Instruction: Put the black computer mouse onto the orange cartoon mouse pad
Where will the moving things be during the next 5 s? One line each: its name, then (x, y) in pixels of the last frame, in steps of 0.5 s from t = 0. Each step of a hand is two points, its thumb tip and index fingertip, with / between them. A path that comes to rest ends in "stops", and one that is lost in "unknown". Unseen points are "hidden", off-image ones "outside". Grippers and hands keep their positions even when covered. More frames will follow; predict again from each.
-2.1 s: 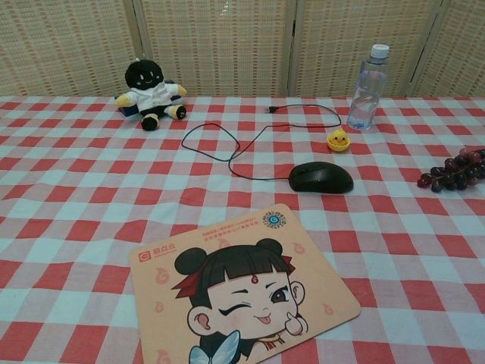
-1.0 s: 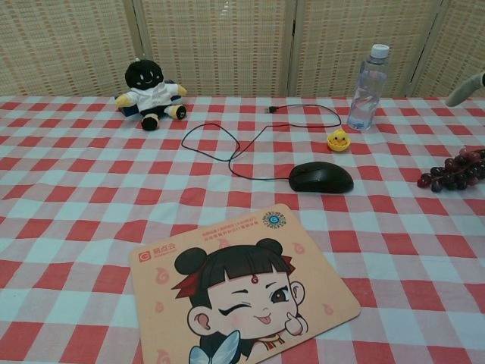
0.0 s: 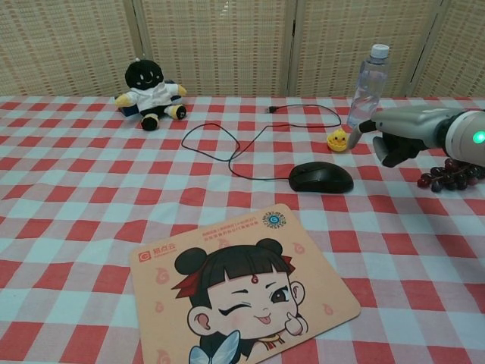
black computer mouse: (321, 177) (321, 177) (321, 178) (320, 182) (319, 190) (315, 197) (314, 198) (314, 198) (315, 198) (320, 198) (341, 197)
silver five-fingered robot hand: (377, 140)/(350, 147) (365, 149)/(340, 156) (360, 155)/(335, 163) (360, 161)/(337, 173) (361, 166)/(342, 185) (352, 153)/(331, 178) (325, 139)/(306, 166) (305, 151)/(289, 177) (295, 166)/(281, 191) (303, 166)/(290, 191) (326, 161)/(314, 186)

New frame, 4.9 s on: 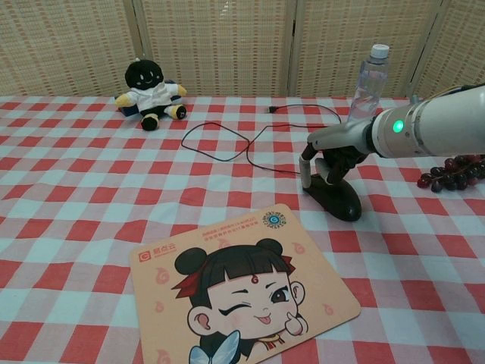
black computer mouse: (333, 197) (367, 197) (377, 197) (377, 197) (377, 197) (374, 197) (357, 198) (349, 199) stops
silver five-fingered robot hand: (318, 161)/(306, 187) (357, 158)/(342, 183) (388, 151)/(369, 174) (429, 164)/(400, 181) (445, 180)/(413, 195) (432, 191)/(402, 207) (406, 197)/(375, 212) (403, 189)/(367, 205) (411, 196)/(356, 161) (403, 197)/(346, 146) (384, 196)/(333, 158)

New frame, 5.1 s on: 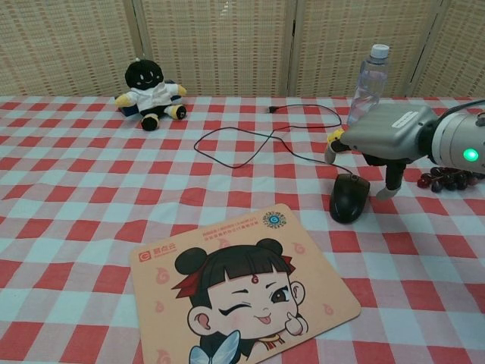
black computer mouse: (349, 199) (349, 199) (349, 199) (352, 196) (334, 185) (299, 187) (274, 201) (259, 230) (250, 252) (243, 264) (239, 274)
silver five-fingered robot hand: (378, 197)/(329, 162) (375, 207)/(317, 177) (371, 211)/(327, 188) (368, 211)/(334, 186) (352, 200)/(321, 176) (321, 200)/(288, 178) (295, 215)/(259, 192) (281, 242)/(243, 218) (274, 261)/(231, 239) (271, 269)/(217, 248) (279, 267)/(211, 242)

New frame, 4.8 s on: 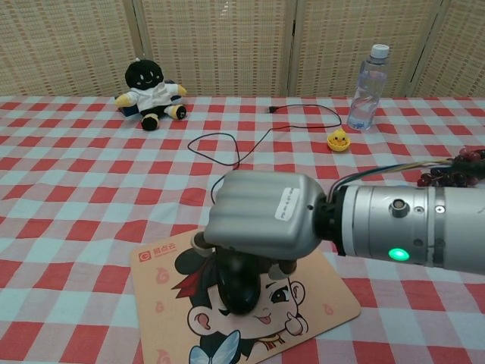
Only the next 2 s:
silver five-fingered robot hand: (271, 275)/(206, 253) (290, 255)/(219, 226) (360, 208)/(317, 175) outside outside

